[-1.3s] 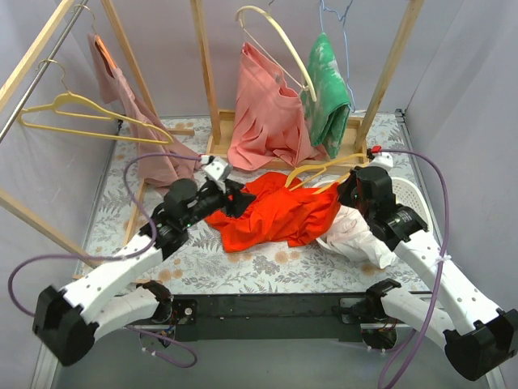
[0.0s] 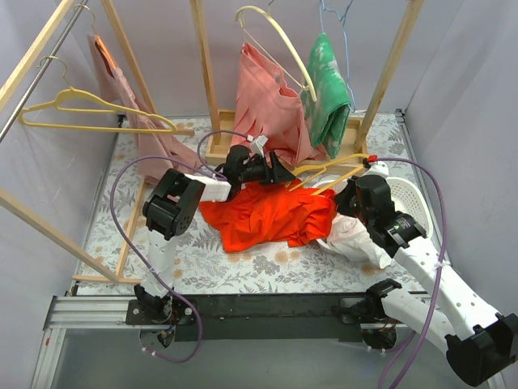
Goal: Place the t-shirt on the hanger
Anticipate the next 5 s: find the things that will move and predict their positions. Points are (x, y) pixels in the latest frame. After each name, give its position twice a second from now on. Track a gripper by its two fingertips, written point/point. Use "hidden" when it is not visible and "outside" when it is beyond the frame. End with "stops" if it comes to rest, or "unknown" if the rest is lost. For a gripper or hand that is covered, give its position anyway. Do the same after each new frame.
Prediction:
yellow hanger: (316, 176) (318, 179) (315, 178) (298, 175) (279, 172) (279, 183) (287, 198) (296, 199) (299, 195) (289, 188) (280, 183)
robot's left gripper: (287, 180)/(295, 178) (297, 177)/(301, 176) (294, 178)/(295, 178) (277, 175)/(278, 177) (253, 182)/(255, 184) (252, 195)/(254, 197) (265, 209)/(266, 211) (283, 209)/(284, 211) (289, 208)/(293, 213) (288, 200)/(289, 201) (262, 195)/(264, 197)
robot's right gripper: (336, 197)/(336, 197) (335, 196)/(335, 196) (335, 196)/(335, 196) (338, 194)/(338, 194) (340, 177)/(340, 177) (328, 167)/(328, 167) (322, 191)/(322, 191) (323, 198)/(323, 198) (323, 198)/(323, 198) (324, 196)/(324, 196) (329, 177)/(329, 177)

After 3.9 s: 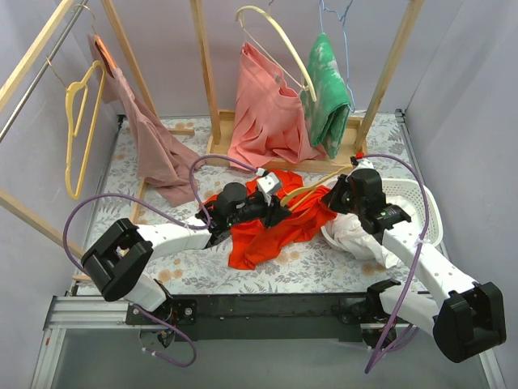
yellow hanger: (300, 196) (291, 189) (281, 183) (278, 186) (275, 189) (278, 191) (281, 194) (281, 194) (280, 194) stops
robot's left gripper: (288, 208)/(292, 213) (291, 202)/(292, 203) (267, 194)/(268, 195) (254, 203)/(255, 205) (255, 204)/(256, 206) (259, 203)/(260, 205) (262, 208)/(264, 210) (264, 210)/(266, 212) (260, 211)/(261, 213) (262, 211)/(263, 213) (258, 207)/(260, 209)
robot's right gripper: (323, 198)/(323, 198) (323, 197)/(323, 197) (329, 180)/(329, 180) (329, 165)/(329, 165) (333, 160)/(333, 160) (341, 158)/(341, 158) (347, 156)/(347, 156) (350, 154)/(350, 154) (345, 152)/(345, 152) (343, 149)/(343, 149) (341, 148)/(341, 148)

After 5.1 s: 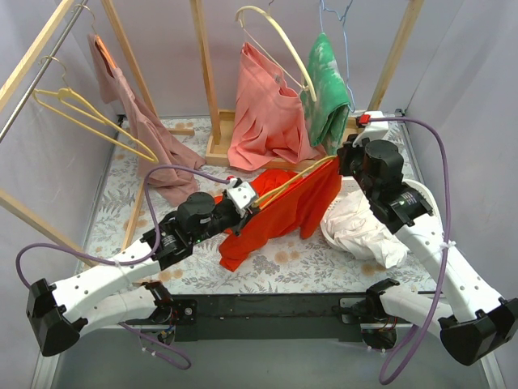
orange t-shirt: (278, 211) (272, 212) (267, 214) (267, 213) (266, 212) (256, 217) (248, 222) (245, 224) (242, 226) (242, 227) (249, 225)
yellow hanger: (278, 191) (266, 193) (255, 195) (255, 196) (255, 195) (251, 201) (245, 206) (246, 200) (243, 207) stops
robot's left gripper: (257, 207)/(258, 209) (242, 213)/(244, 215) (233, 212)/(235, 214) (236, 215)/(237, 217) (239, 212)/(240, 214) (235, 216)/(237, 218) (233, 216)/(235, 217) (230, 209)/(232, 211) (228, 222)/(229, 224) (228, 222)/(230, 223) (225, 219)/(226, 221)
robot's right gripper: (341, 149)/(341, 149) (325, 156)/(325, 156) (316, 157)/(316, 157) (312, 153)/(312, 153) (306, 146)/(306, 146) (290, 154)/(290, 154) (271, 176)/(275, 171) (289, 180)/(303, 172) (275, 225)/(288, 223) (275, 231)/(276, 231) (305, 201)/(305, 201)

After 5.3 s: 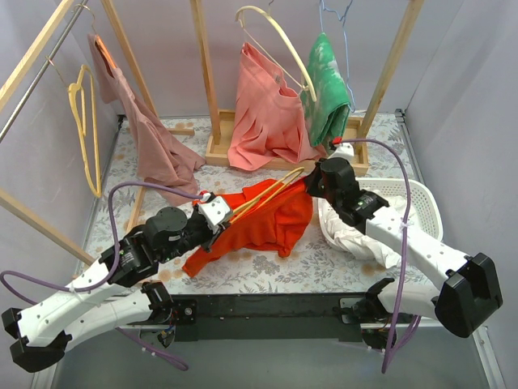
orange t-shirt: (253, 223) (255, 221) (255, 214) (241, 203) (233, 206) (232, 196) (246, 168) (238, 194) (238, 227) (245, 239) (249, 242)
yellow hanger: (246, 207) (248, 209) (246, 204) (233, 193) (232, 187) (222, 178) (209, 149) (211, 166) (226, 216) (236, 239) (242, 247)
robot's left gripper: (228, 221)/(229, 223) (230, 223)/(232, 225) (232, 223)/(234, 225) (224, 197)/(226, 200) (221, 194)/(222, 197) (212, 189)/(214, 192) (200, 161)/(203, 164) (196, 177)/(198, 179) (218, 225)/(219, 228) (227, 246)/(228, 249) (236, 253)/(236, 256)
robot's right gripper: (308, 178)/(308, 178) (310, 168)/(310, 168) (307, 157)/(307, 157) (252, 132)/(252, 132) (259, 137)/(284, 121) (289, 179)/(305, 169) (315, 104)/(315, 104) (312, 157)/(323, 155) (292, 156)/(304, 137) (265, 215)/(266, 194) (274, 257)/(269, 235)

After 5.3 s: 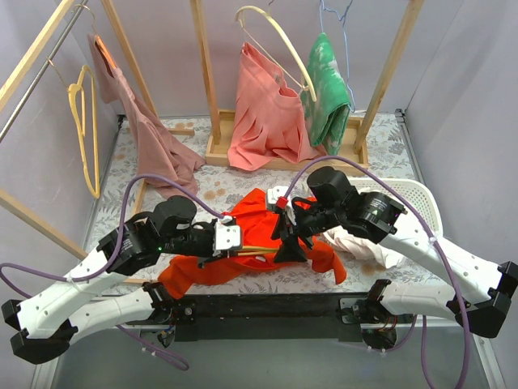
orange t-shirt: (251, 245) (251, 244) (251, 242) (254, 241) (256, 238) (257, 237) (260, 239) (265, 241) (269, 242) (277, 239) (274, 204)
yellow hanger: (245, 251) (246, 249) (244, 244) (247, 229) (246, 222) (246, 220) (249, 227) (257, 233) (264, 233) (271, 222) (269, 170)
robot's left gripper: (238, 252)/(238, 255) (238, 250)/(238, 253) (237, 243)/(237, 249) (221, 199)/(235, 228) (214, 180)/(235, 214) (237, 174)/(256, 206) (235, 170)/(254, 203) (245, 177)/(260, 212) (247, 177)/(262, 211) (238, 179)/(250, 219) (242, 205)/(255, 238)
robot's right gripper: (272, 260)/(270, 239) (279, 260)/(279, 241) (277, 253)/(277, 253) (283, 244)/(283, 244) (283, 235)/(283, 234) (281, 235)/(281, 235) (288, 244)/(288, 243) (293, 248)/(293, 248) (301, 256)/(301, 256) (304, 242)/(304, 241) (299, 195)/(300, 195)

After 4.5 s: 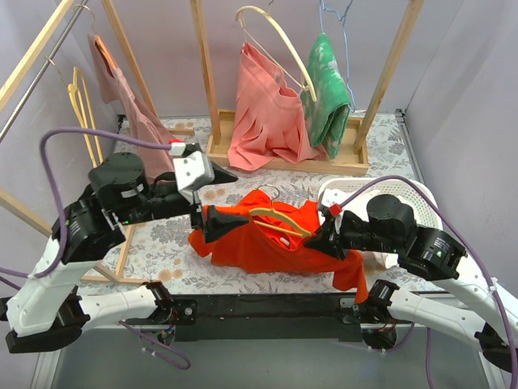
orange t-shirt: (278, 239) (274, 203) (253, 185) (220, 162) (206, 187) (201, 204) (197, 200) stops
yellow hanger: (271, 221) (269, 168) (237, 139) (227, 105) (194, 131) (176, 153) (180, 149) stops
robot's left gripper: (238, 179)/(250, 219) (242, 205)/(255, 238) (255, 230)/(262, 257) (263, 228)/(262, 261) (258, 237)/(264, 262) (232, 208)/(244, 229) (207, 182)/(218, 186) (212, 168)/(223, 165) (202, 162)/(211, 158) (210, 160)/(219, 155) (208, 165)/(218, 159)
robot's right gripper: (304, 242)/(304, 241) (299, 195)/(300, 194) (272, 165)/(272, 165) (262, 137)/(263, 136) (228, 162)/(229, 161) (207, 178)/(207, 178) (219, 180)/(219, 179) stops

